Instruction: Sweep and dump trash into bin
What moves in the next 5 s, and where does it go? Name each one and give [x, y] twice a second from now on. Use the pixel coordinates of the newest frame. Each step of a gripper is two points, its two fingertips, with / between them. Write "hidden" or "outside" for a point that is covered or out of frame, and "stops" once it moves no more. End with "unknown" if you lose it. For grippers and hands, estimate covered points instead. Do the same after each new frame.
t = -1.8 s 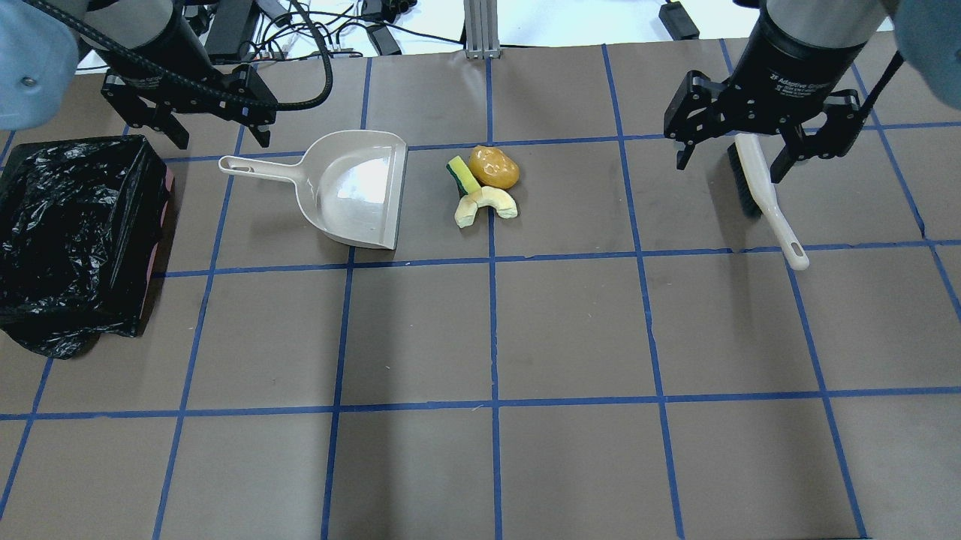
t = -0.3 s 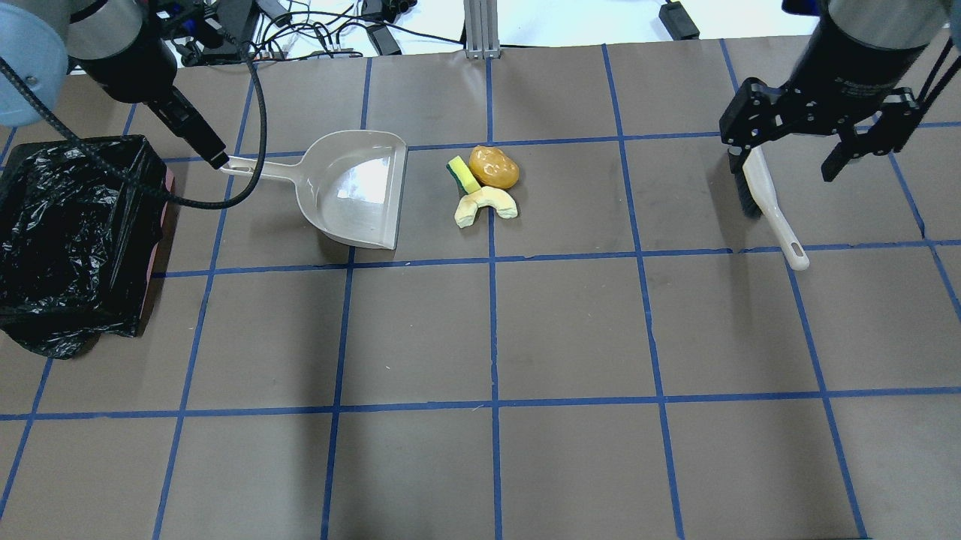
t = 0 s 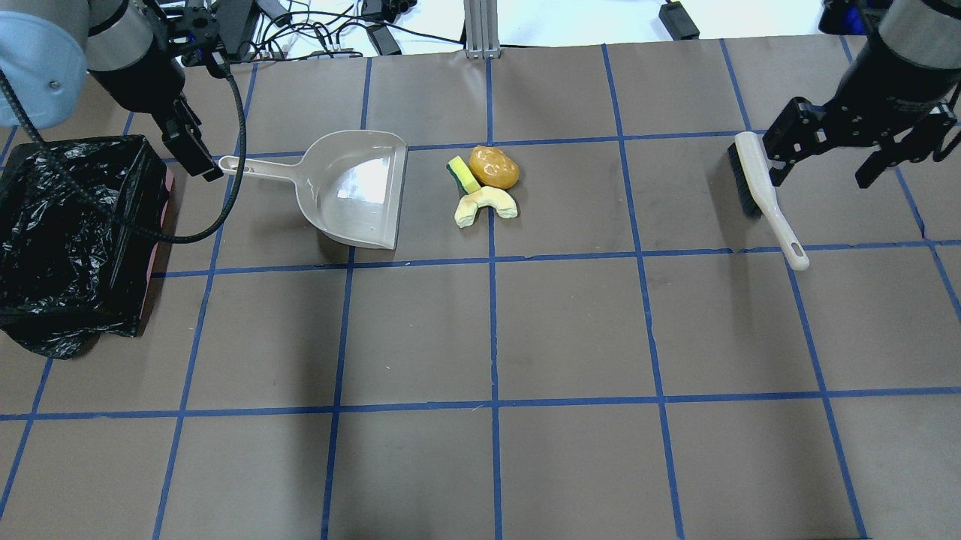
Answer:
white hand brush with black bristles: [763, 192] [763, 192] [763, 192] [763, 192] [763, 192] [763, 192] [763, 192] [763, 192] [768, 192] [751, 178] [713, 162]
robot's left gripper: [200, 132]/[213, 181] [191, 139]/[191, 188] [221, 140]/[216, 185] [249, 143]/[242, 184] [252, 144]/[244, 184] [254, 147]/[247, 187] [251, 156]/[244, 192] [248, 167]/[244, 187] stops
robot's right gripper: [787, 187]/[864, 188] [810, 215]/[876, 210] [794, 229]/[854, 225] [777, 238]/[833, 238] [764, 246]/[818, 250] [762, 249]/[810, 253] [766, 247]/[805, 250] [771, 245]/[799, 247] [774, 243]/[795, 245] [776, 240]/[792, 241] [725, 210]/[741, 209]

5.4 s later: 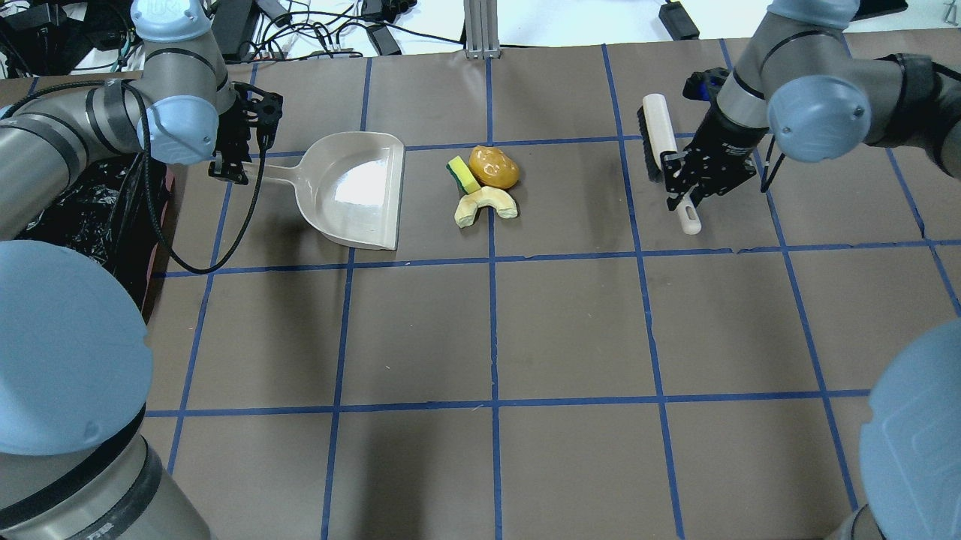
white hand brush with black bristles: [662, 156] [613, 171] [564, 187] [539, 198] [522, 201] [490, 198] [453, 191] [432, 192] [392, 199] [357, 202] [343, 196]
yellow-green sponge: [463, 175] [463, 175] [463, 175] [463, 175] [456, 175] [433, 180] [403, 187] [389, 185] [362, 186] [344, 187] hidden
orange-brown potato-shaped lump: [494, 166] [494, 166] [494, 166] [494, 166] [489, 166] [466, 164] [434, 163] [419, 162] hidden hidden hidden
pale curved bread piece: [485, 204] [485, 204] [485, 204] [484, 204] [478, 204] [456, 207] [427, 212] [411, 214] hidden hidden hidden
robot's right gripper: [668, 208]/[683, 209] [595, 217]/[610, 221] [550, 231]/[565, 236] [522, 249]/[538, 253] [507, 256]/[522, 260] [481, 244]/[496, 248] [441, 236]/[456, 241] [409, 242]/[424, 247] [377, 247]/[391, 252] [336, 247]/[350, 253] [319, 235]/[334, 242]

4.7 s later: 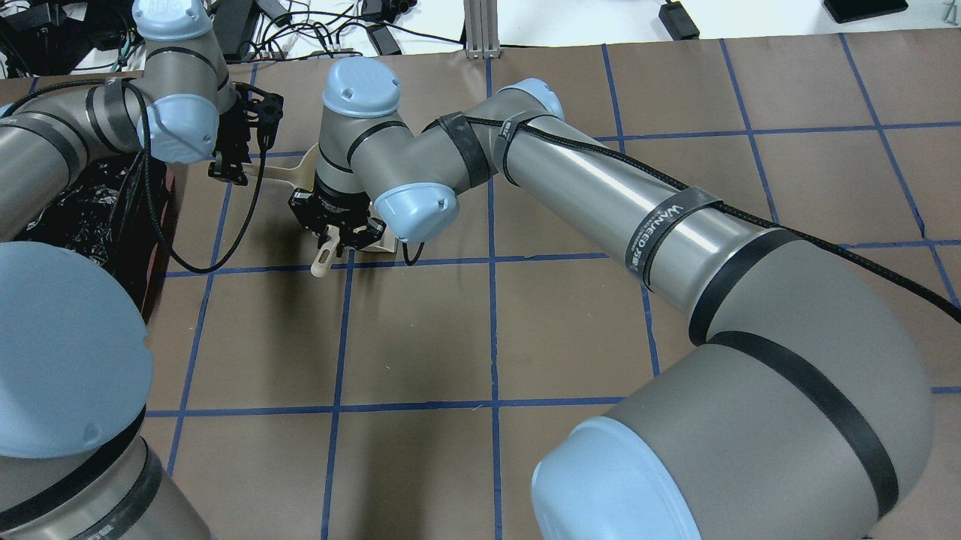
beige dustpan: [341, 189] [341, 189] [339, 187] [336, 183] [317, 167] [277, 132] [238, 116] [118, 155] [39, 197] [3, 219] [0, 226]
white hand brush with black bristles: [344, 202] [343, 192] [427, 157] [542, 128] [641, 141] [725, 172] [761, 185] [769, 188] stops
yellow-green sponge: hidden hidden [327, 189] [325, 186] [307, 171] [265, 140] [228, 124] [110, 160] [29, 197] [0, 214] hidden
orange-brown potato-shaped lump: hidden hidden [354, 158] [352, 155] [335, 137] [295, 101] [259, 84] [143, 119] [54, 160] [12, 185] [4, 197]
pale curved bread piece: hidden [351, 216] [349, 214] [348, 210] [331, 194] [292, 162] [255, 146] [130, 189] [39, 234] [1, 256] [0, 261]
robot's left gripper: [247, 170]/[243, 185] [247, 170]/[243, 185] [245, 168]/[241, 183] [241, 166]/[238, 181] [226, 157]/[223, 173] [174, 131]/[173, 148] [101, 115]/[98, 133] outside outside outside outside
robot's right gripper: [322, 244]/[337, 250] [322, 230]/[338, 236] [387, 210]/[404, 215] [534, 184]/[552, 187] [681, 203]/[700, 205] [750, 229]/[767, 230] [776, 237]/[792, 237] stops

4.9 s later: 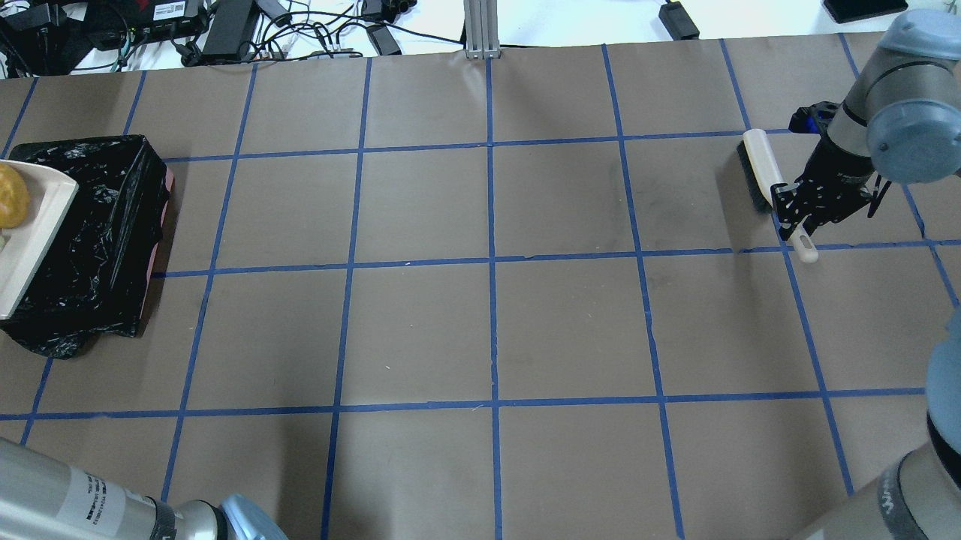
beige dustpan: [0, 228] [0, 221] [0, 214] [0, 208] [0, 204] [0, 200] [0, 191] [0, 178] [0, 169] [0, 159] [0, 152]
yellow-green sponge: hidden hidden hidden hidden hidden [14, 212] [7, 207] [2, 199] [3, 195] [4, 190] [40, 224]
orange-brown potato-shaped lump: [2, 197] [9, 197] [16, 198] [33, 212] [61, 240] [82, 260] stops
pale curved bread piece: [0, 262] [0, 257] [0, 252] [19, 256] [58, 270] [86, 280] stops
robot's right gripper: [783, 237]/[799, 237] [783, 236]/[799, 236] [782, 234]/[799, 234] [782, 235]/[797, 235] [781, 235]/[797, 235] [780, 237]/[795, 237] [779, 237]/[796, 238] [775, 238]/[801, 238] [781, 219]/[828, 219] [802, 181]/[868, 178] [775, 156]/[848, 150]

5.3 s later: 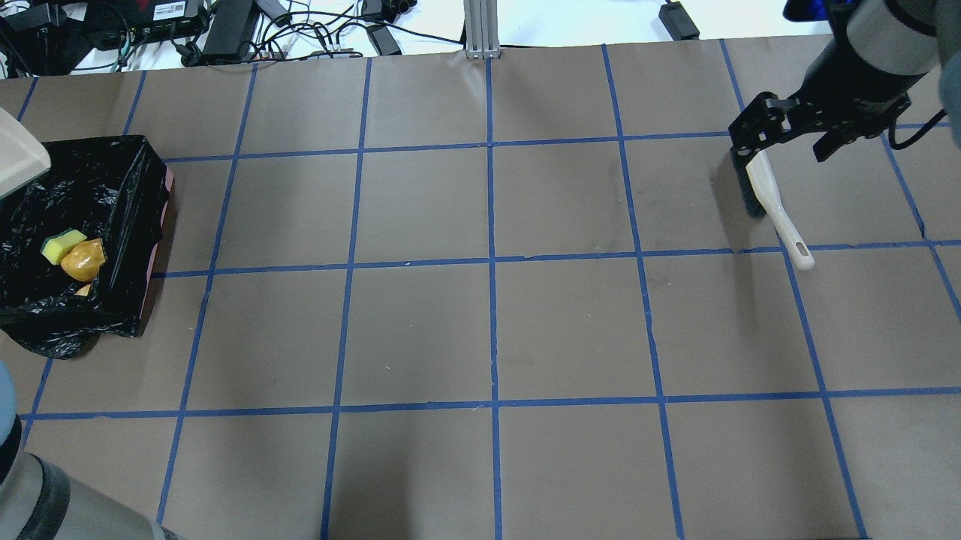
beige dustpan: [0, 149] [0, 158] [65, 145] [171, 118] [269, 120] [341, 149] [345, 171] [347, 183] [345, 189] stops
robot's left gripper: outside outside outside [39, 64]/[29, 84] [160, 100]/[155, 117] [240, 138]/[237, 153] [252, 161]/[248, 176] [254, 167]/[250, 182] [248, 170]/[244, 185] [251, 163]/[246, 186] [251, 118]/[246, 162]
robot's right gripper: [736, 163]/[809, 157] [685, 179]/[758, 170] [663, 199]/[735, 188] [667, 211]/[740, 198] [672, 210]/[748, 197] stops

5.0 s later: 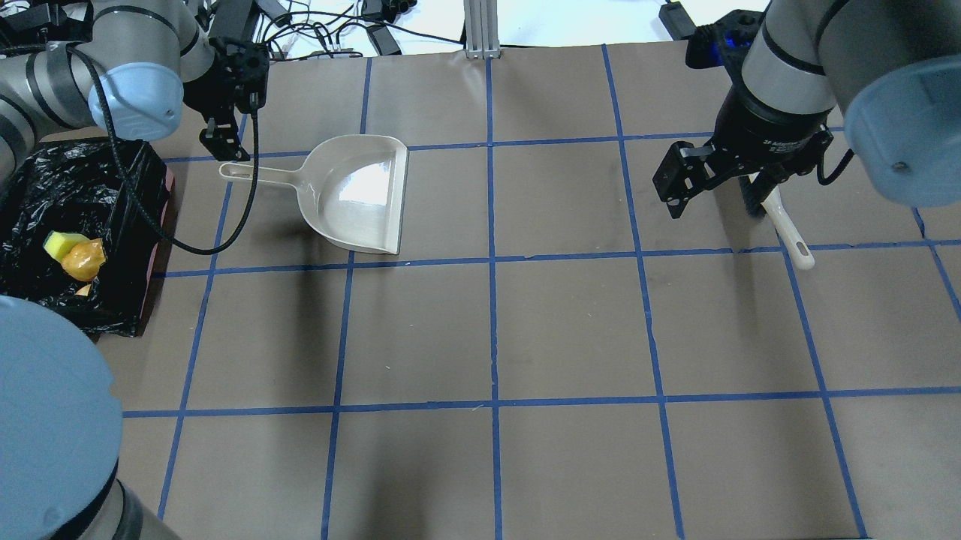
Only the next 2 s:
robot's left gripper: [251, 118]/[246, 162] [286, 91]/[304, 139] [264, 89]/[304, 131] [235, 115]/[298, 135] [211, 147]/[284, 140]

